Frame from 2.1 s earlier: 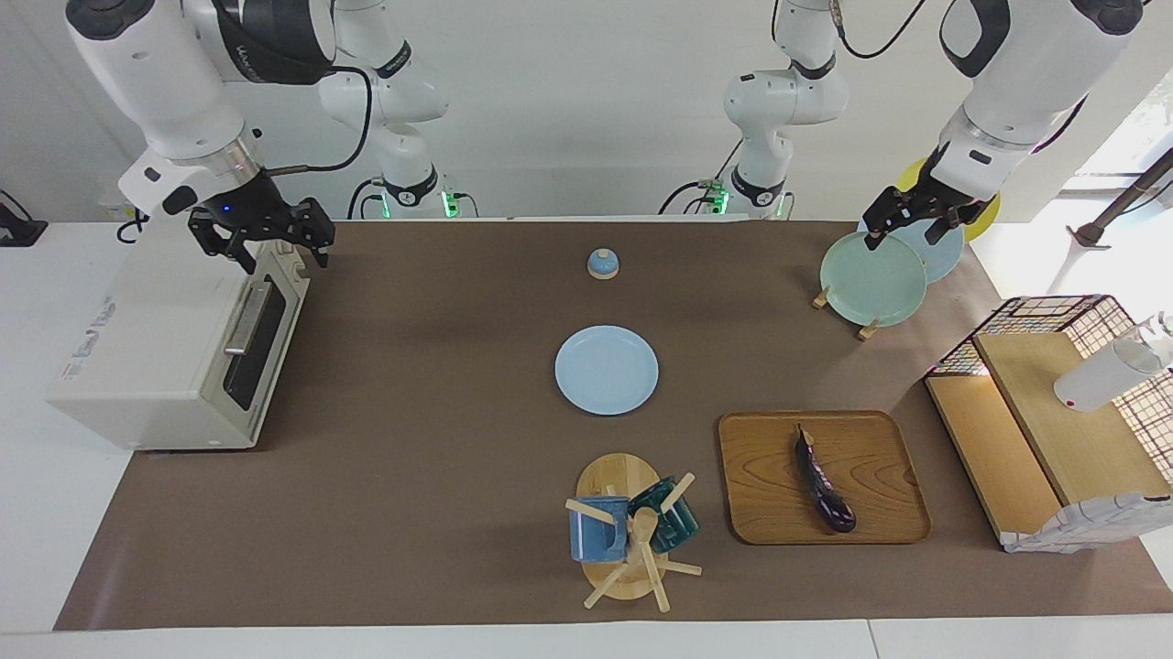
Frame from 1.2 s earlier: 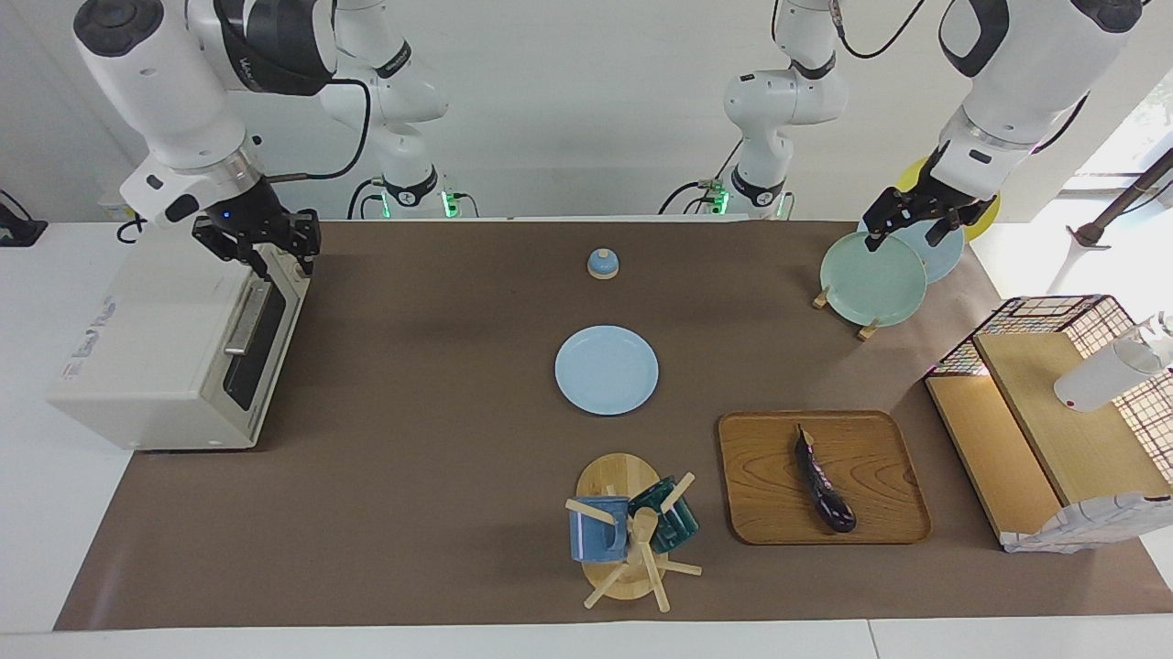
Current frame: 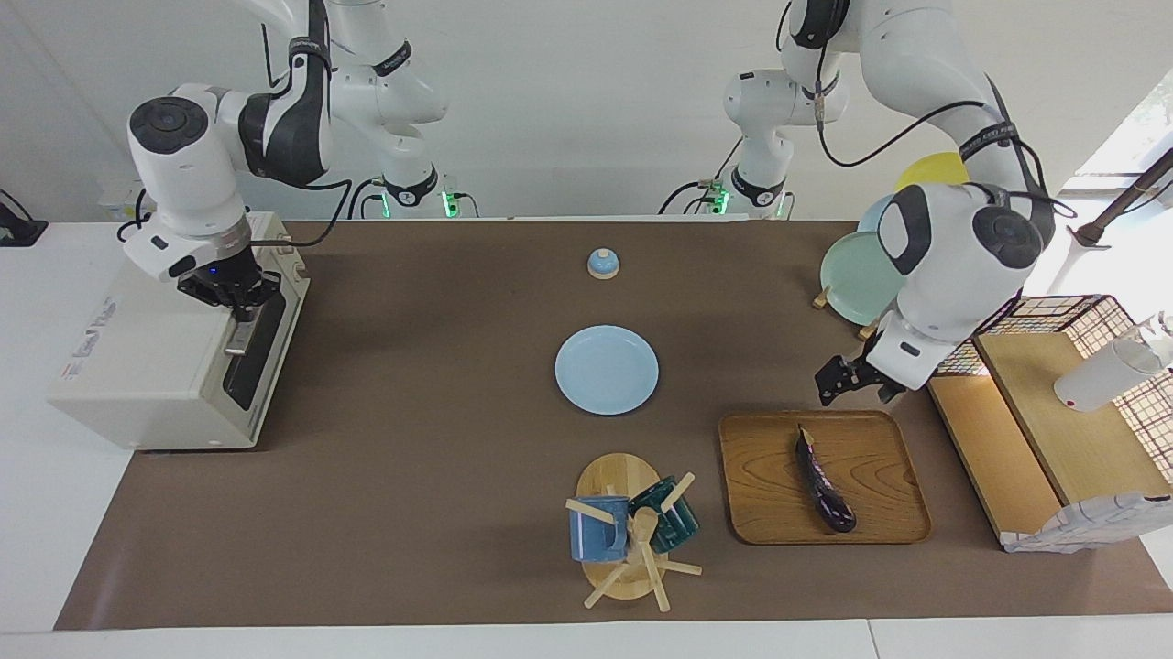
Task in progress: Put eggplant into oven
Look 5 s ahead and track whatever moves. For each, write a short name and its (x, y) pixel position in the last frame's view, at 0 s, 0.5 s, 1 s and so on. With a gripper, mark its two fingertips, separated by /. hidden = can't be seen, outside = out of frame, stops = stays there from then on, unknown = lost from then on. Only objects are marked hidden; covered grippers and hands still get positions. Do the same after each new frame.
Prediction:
dark purple eggplant: (823, 485) (823, 485) (823, 485) (823, 485) (826, 485) (744, 425) (660, 364) (626, 357) (618, 370) stops
oven door with glass window: (260, 344) (273, 353) (302, 368) (314, 370) stops
robot's left gripper: (829, 401)/(885, 397) (802, 466)/(854, 464) (793, 470)/(843, 468) (792, 472)/(832, 471) (805, 470)/(820, 469) (773, 386)/(789, 384) (645, 339)/(660, 338) (608, 357)/(621, 356) (601, 369)/(614, 369) (605, 362)/(650, 360) (726, 351)/(778, 346)
robot's right gripper: (241, 317)/(242, 317) (298, 330)/(299, 330) (352, 368)/(353, 368) (366, 381)/(366, 381) (383, 388)/(384, 388) (377, 339)/(379, 339) (331, 287)/(377, 290) (311, 279)/(370, 282) (314, 280)/(373, 281) (331, 286)/(391, 285) (493, 327)/(548, 322)

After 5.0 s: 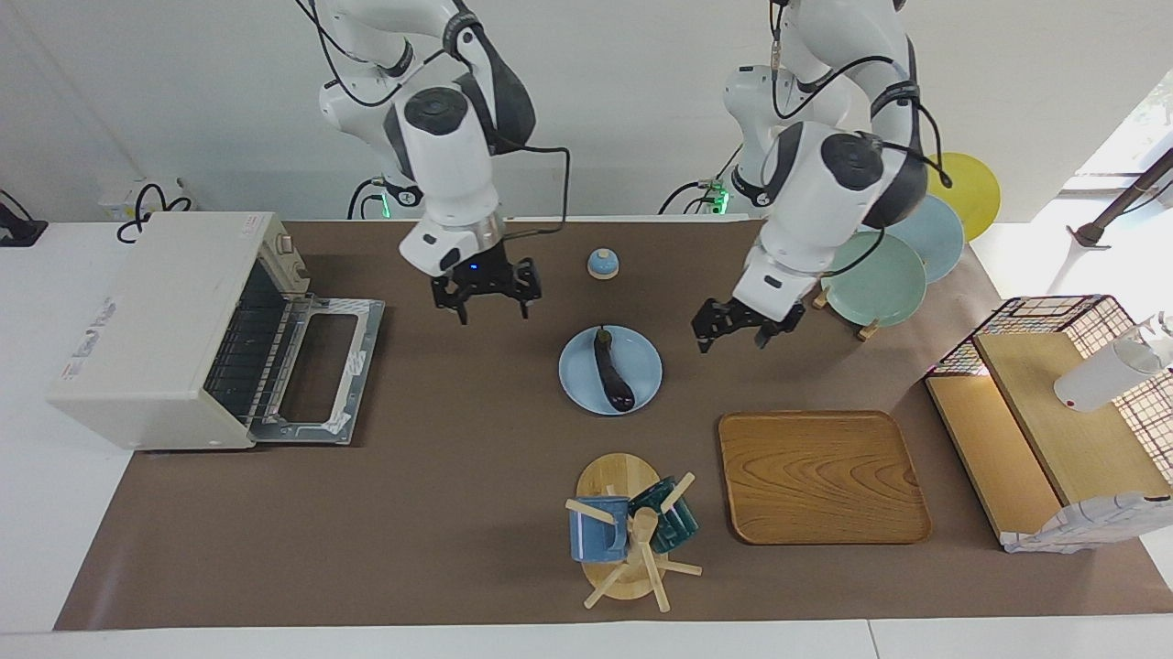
dark purple eggplant: (610, 372) (610, 372) (610, 372) (609, 372) (578, 370) (449, 361) (319, 351) (230, 346) (238, 348) (254, 343) (263, 340)
light blue plate: (610, 370) (610, 370) (610, 370) (607, 370) (576, 372) (457, 359) (337, 346) (255, 340) (259, 344) stops
robot's left gripper: (710, 351)/(762, 346) (822, 339)/(876, 339) (845, 277)/(902, 278) (837, 263)/(894, 264) (857, 252)/(916, 253) (868, 251)/(930, 251) (878, 257)/(940, 257) (873, 250)/(934, 250) stops
robot's right gripper: (475, 324)/(531, 318) (623, 366)/(676, 360) (643, 376)/(678, 371) (640, 374)/(660, 371) (630, 365)/(632, 364) (530, 332)/(531, 332) (367, 315)/(368, 314) (294, 319)/(296, 319) (305, 326)/(307, 325) (302, 324)/(332, 320) (382, 360)/(383, 360)

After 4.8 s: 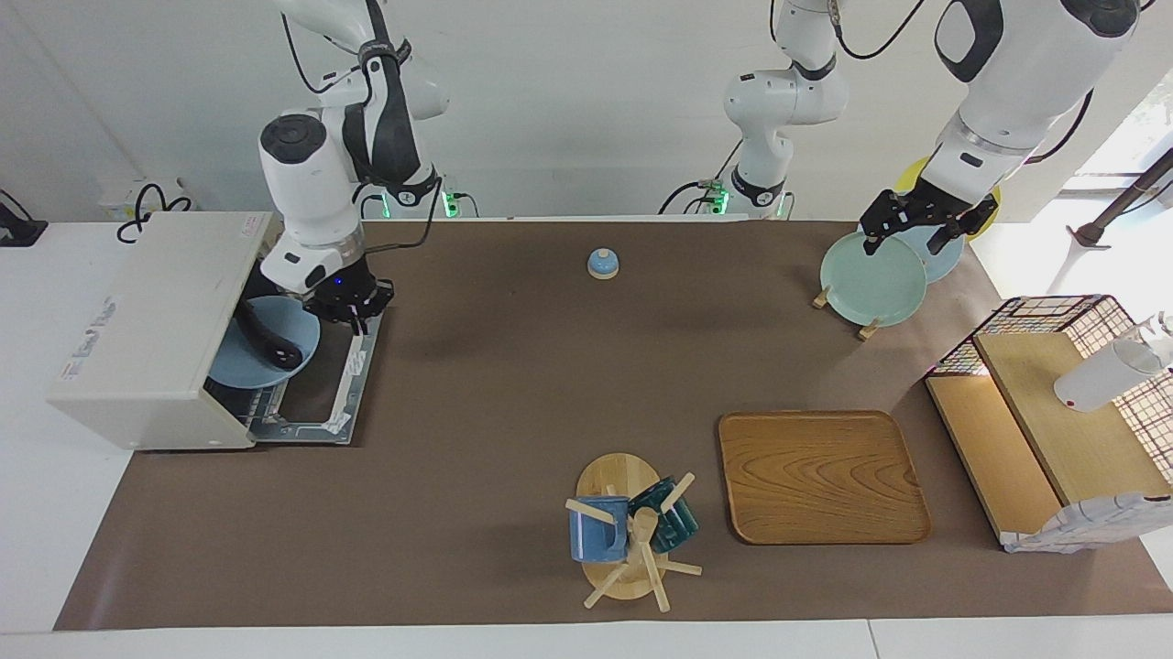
light blue plate: (264, 342) (264, 342) (264, 342) (262, 342) (249, 339) (232, 341) (218, 342) stops
oven door with glass window: (319, 370) (319, 370) (319, 370) (319, 370) (305, 365) (281, 355) (261, 345) stops
robot's right gripper: (356, 333)/(363, 332) (385, 365)/(385, 365) (386, 365)/(387, 365) (375, 367)/(376, 366) (358, 355)/(359, 355) (288, 328)/(292, 327) (262, 298)/(274, 296) (238, 265)/(292, 257) (237, 263)/(304, 255) (242, 271)/(310, 261) (233, 268)/(302, 259)

